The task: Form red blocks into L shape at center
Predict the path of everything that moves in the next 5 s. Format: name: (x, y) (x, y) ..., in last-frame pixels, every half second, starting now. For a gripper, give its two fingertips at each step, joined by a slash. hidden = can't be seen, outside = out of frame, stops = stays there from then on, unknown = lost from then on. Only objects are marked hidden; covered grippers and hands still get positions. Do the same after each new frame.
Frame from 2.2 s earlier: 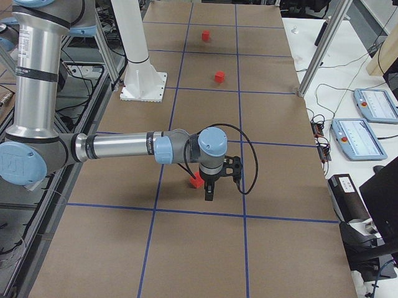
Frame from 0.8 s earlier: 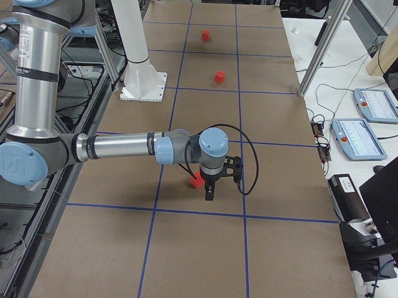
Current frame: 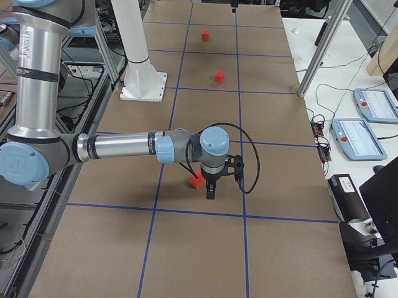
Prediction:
red cube: (220, 77) (220, 77) (220, 77) (220, 77) (220, 77) (220, 77) (220, 77) (220, 77) (220, 78) (222, 80) (225, 83)
robot's left gripper: (237, 7)/(234, 12) (229, 27)/(227, 33) (225, 47)/(223, 54) (225, 60)/(223, 67) (224, 65)/(222, 73) (224, 67)/(221, 75) (221, 70)/(219, 78) (221, 72)/(218, 80) (221, 75)/(219, 80) (224, 75)/(223, 80) (228, 83)/(228, 88)

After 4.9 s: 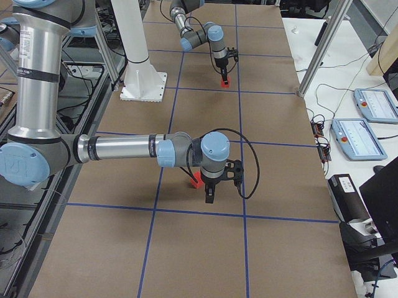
robot's left gripper: (227, 82)/(228, 87) (229, 84)/(229, 89) (229, 84)/(229, 89) (229, 83)/(229, 89) (230, 81)/(230, 89) (235, 74)/(236, 82) (241, 56)/(243, 63) (243, 43)/(246, 49) stops
robot's right gripper: (210, 177)/(209, 198) (210, 177)/(209, 198) (210, 178)/(209, 199) (210, 178)/(209, 199) (211, 178)/(210, 199) (218, 168)/(219, 188) (220, 156)/(225, 175) (209, 157)/(218, 173) (203, 161)/(212, 176) (199, 165)/(208, 180) (194, 168)/(203, 183)

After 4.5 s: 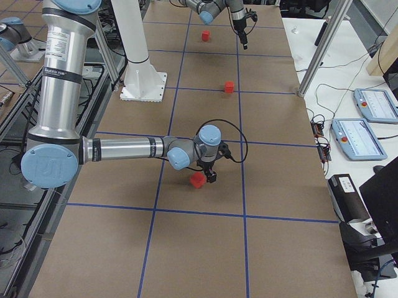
red cube: (197, 180) (197, 180) (197, 180) (198, 179) (200, 173) (208, 145) (213, 107) (215, 87) (216, 81) (218, 81) (220, 83)
robot's left gripper: (242, 43)/(245, 49) (242, 44)/(245, 50) (242, 44)/(244, 50) (241, 44)/(244, 50) (241, 44)/(244, 50) (241, 37)/(242, 43) (241, 26)/(241, 33) (242, 18)/(240, 26) stops
robot's right gripper: (199, 165)/(208, 180) (194, 168)/(203, 183) (191, 170)/(200, 185) (191, 173)/(200, 187) (195, 171)/(200, 180) (206, 142)/(210, 150) (214, 101)/(217, 109) (209, 78)/(210, 84) (213, 75)/(213, 81) (217, 78)/(217, 84) (218, 81)/(218, 87)

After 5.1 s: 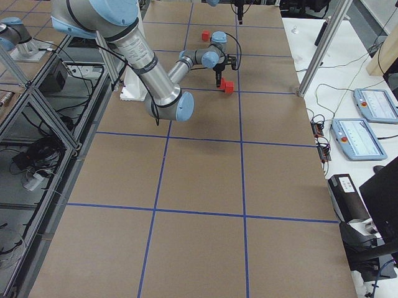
robot's left gripper: (242, 16)/(241, 24) (242, 17)/(241, 24) (242, 17)/(241, 24) (242, 17)/(241, 24) (242, 17)/(241, 24) (242, 17)/(241, 24) (238, 17)/(237, 24) (228, 15)/(227, 21) (219, 22)/(218, 27) (213, 25)/(212, 31) (210, 27)/(209, 33)
robot's right gripper: (218, 81)/(218, 87) (218, 82)/(218, 88) (218, 84)/(218, 89) (218, 84)/(218, 90) (219, 83)/(219, 90) (220, 79)/(220, 88) (228, 74)/(228, 84) (238, 82)/(238, 94) (244, 100)/(246, 113) (244, 107)/(247, 120) (243, 108)/(246, 121)

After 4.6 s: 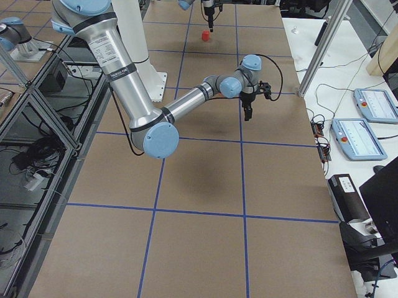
red cube: (205, 35) (205, 35) (205, 35) (205, 35) (205, 35) (205, 35) (205, 35) (208, 37) (213, 39) (220, 47) (226, 55)
robot's left gripper: (212, 26)/(212, 31) (209, 27)/(208, 33) (207, 28)/(206, 34) (206, 29)/(205, 36) (206, 30)/(205, 36) (207, 31)/(206, 37) (207, 33)/(206, 37) (208, 33)/(207, 36) (213, 36)/(215, 39) (221, 44)/(226, 47) (226, 55)/(233, 57)

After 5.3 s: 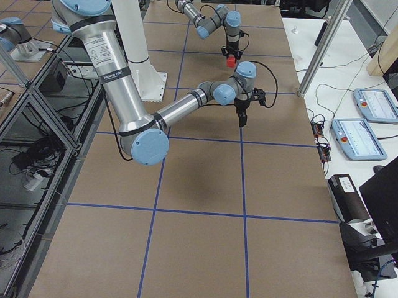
robot's left gripper: (228, 61)/(235, 63) (228, 68)/(235, 69) (228, 72)/(235, 73) (227, 75)/(235, 75) (226, 77)/(234, 78) stops

